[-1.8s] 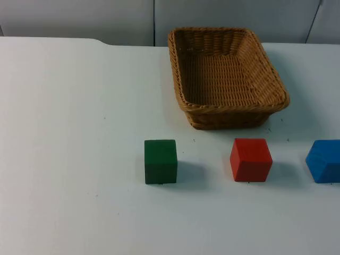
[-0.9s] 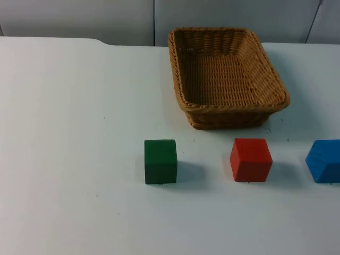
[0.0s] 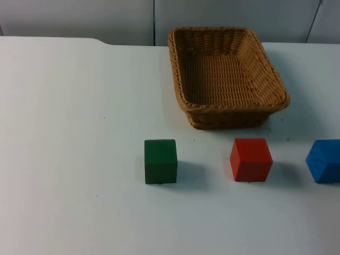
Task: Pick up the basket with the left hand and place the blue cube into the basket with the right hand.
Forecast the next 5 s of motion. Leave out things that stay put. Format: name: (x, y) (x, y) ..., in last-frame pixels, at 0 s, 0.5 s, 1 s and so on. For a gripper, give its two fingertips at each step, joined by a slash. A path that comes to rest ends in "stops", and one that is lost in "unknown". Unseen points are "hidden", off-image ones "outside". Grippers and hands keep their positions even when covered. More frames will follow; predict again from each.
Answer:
brown wicker basket: (227, 78) (227, 78) (227, 78) (227, 78) (227, 78) (227, 78) (227, 78) (227, 78) (227, 78) (233, 79) (233, 72)
left gripper: outside outside (69, 24)/(119, 10) (102, 38)/(149, 23) (140, 60)/(183, 44) (154, 78)/(196, 64) (160, 94)/(203, 82) (174, 96)/(206, 88) (178, 87)/(205, 80) (186, 82)/(195, 80) (184, 73)/(193, 70)
right gripper: outside outside (332, 116)/(339, 122) (329, 123)/(339, 128) (325, 126)/(339, 131) (323, 124)/(339, 129) (322, 122)/(339, 126) (321, 120)/(339, 125) stops

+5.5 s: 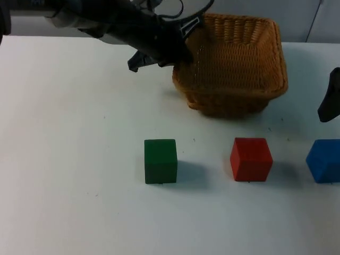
brown wicker basket: (232, 65) (226, 32) (200, 49) (177, 77) (174, 85) (175, 79) (175, 75) stops
left gripper: (182, 63)/(191, 61) (171, 35)/(180, 33) (142, 49)/(151, 46) (116, 69)/(125, 67) (112, 76)/(122, 74) (112, 72)/(122, 69) (111, 69)/(121, 66) stops
right gripper: (321, 118)/(339, 123) (321, 118)/(339, 122) (320, 118)/(339, 122) (316, 128)/(339, 132) (307, 148)/(339, 150) (300, 158)/(339, 159) (305, 160)/(339, 160) (311, 161)/(339, 161) outside outside outside

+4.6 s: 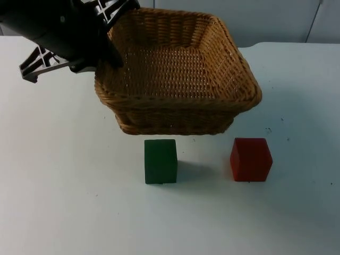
brown wicker basket: (175, 73) (173, 74) (172, 73) (173, 73) (174, 72) (174, 72) (128, 48) (93, 74) (58, 100) (52, 113) (52, 119)
blue cube: hidden (182, 40) (181, 46) (180, 55) (179, 62) (178, 63) (140, 37) (114, 64) (87, 92) (83, 103) (83, 108)
left gripper: (111, 67)/(121, 65) (109, 68)/(119, 65) (108, 68)/(118, 65) (109, 67)/(119, 64) (110, 66)/(121, 63) (110, 66)/(121, 64) (65, 40)/(76, 38) (36, 68)/(41, 66) (6, 95)/(7, 94) (0, 111)/(2, 110) (0, 119)/(2, 118)
right gripper: outside (160, 42)/(198, 28) (158, 42)/(200, 26) (156, 41)/(205, 24) (160, 17)/(215, 0) outside outside outside outside outside outside

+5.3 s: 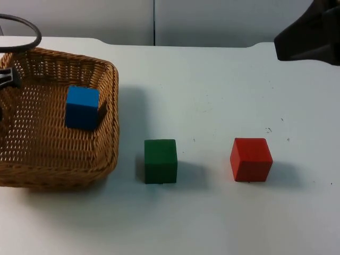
brown wicker basket: (50, 119) (48, 119) (46, 121) (44, 127) stops
blue cube: (82, 108) (81, 109) (79, 110) (74, 111) stops
left gripper: (0, 118)/(0, 117) (0, 119)/(0, 118) (0, 119)/(3, 117) (0, 112)/(20, 110) outside outside outside outside outside outside outside

